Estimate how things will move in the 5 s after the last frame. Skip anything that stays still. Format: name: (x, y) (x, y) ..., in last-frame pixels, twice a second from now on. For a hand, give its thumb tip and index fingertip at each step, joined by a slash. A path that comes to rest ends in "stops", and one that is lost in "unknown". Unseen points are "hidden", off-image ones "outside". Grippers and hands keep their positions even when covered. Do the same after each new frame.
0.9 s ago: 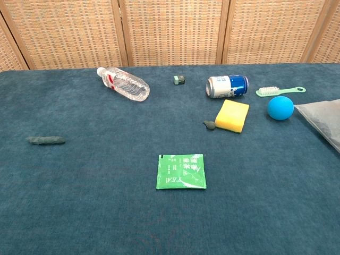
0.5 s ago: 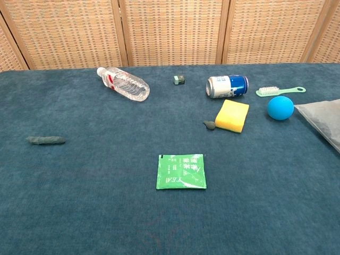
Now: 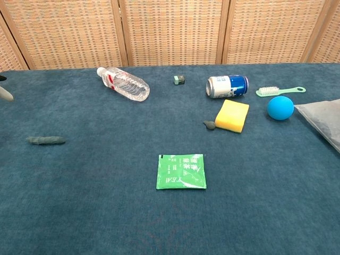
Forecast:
dark gray clay stick: (46, 140) (46, 140) (46, 140) (46, 140) (46, 140) (45, 140) (45, 135) (57, 121) (102, 101) (178, 89) (225, 86)
left robot hand: (0, 121)/(13, 100) (21, 141)/(31, 125) (28, 143)/(34, 132) (33, 144)/(39, 135) (37, 144)/(41, 137) (36, 144)/(39, 137) (36, 139)/(38, 133) (48, 127)/(52, 120) (94, 112)/(98, 102) (168, 104)/(172, 92) (214, 103)/(216, 92)
right robot hand: outside outside outside outside outside outside outside outside outside (316, 110)/(293, 61) (275, 92)/(261, 61)

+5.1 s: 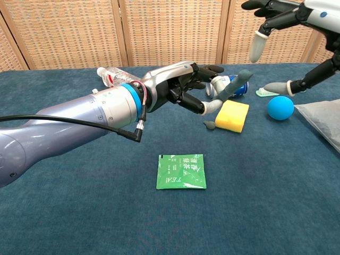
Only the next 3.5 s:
dark gray clay stick: (233, 86) (240, 89) (244, 89) (244, 84) (244, 83) (244, 80) (248, 71) (260, 52)
left robot hand: (221, 103)/(224, 93) (227, 103)/(228, 94) (234, 106)/(235, 98) (230, 100)/(232, 93) (230, 100)/(232, 93) (229, 98)/(233, 94) (218, 97)/(223, 98) (181, 97)/(186, 99)
right robot hand: (265, 87)/(253, 61) (252, 90)/(245, 69) (245, 90)/(239, 73) (249, 88)/(245, 72) (248, 84)/(243, 73) (252, 76)/(247, 70) (261, 61)/(258, 57) (276, 44)/(274, 40)

